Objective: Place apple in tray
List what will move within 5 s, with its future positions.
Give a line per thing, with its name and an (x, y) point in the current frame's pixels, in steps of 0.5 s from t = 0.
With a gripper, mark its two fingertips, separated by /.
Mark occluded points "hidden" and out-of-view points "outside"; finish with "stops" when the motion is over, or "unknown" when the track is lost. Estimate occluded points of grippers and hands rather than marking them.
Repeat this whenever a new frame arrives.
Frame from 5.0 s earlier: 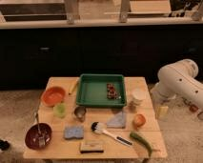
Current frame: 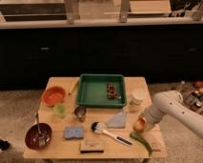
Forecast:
red and yellow apple: (139, 125) (137, 122) (134, 118) (132, 115) (130, 111) (127, 108) (125, 104) (122, 100) (120, 97) (118, 93) (115, 90)
robot's right gripper: (145, 131)/(140, 120) (144, 127)/(143, 125) (147, 123)/(146, 121) (143, 116)/(142, 114) (141, 112)/(140, 110) (133, 107)/(132, 105) (128, 103)/(127, 101) (126, 100)/(125, 98) (123, 96)/(121, 95) (119, 94)/(118, 92) (117, 91)/(116, 89)

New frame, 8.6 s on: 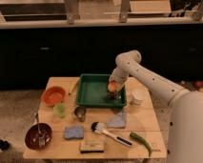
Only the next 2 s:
red and yellow apple: (112, 87) (112, 87) (110, 87) (107, 88) (104, 90)
robot's right gripper: (114, 88)/(113, 86) (113, 87)/(112, 86) (110, 88)/(109, 87) (107, 89)/(106, 88) (105, 92)/(102, 89)

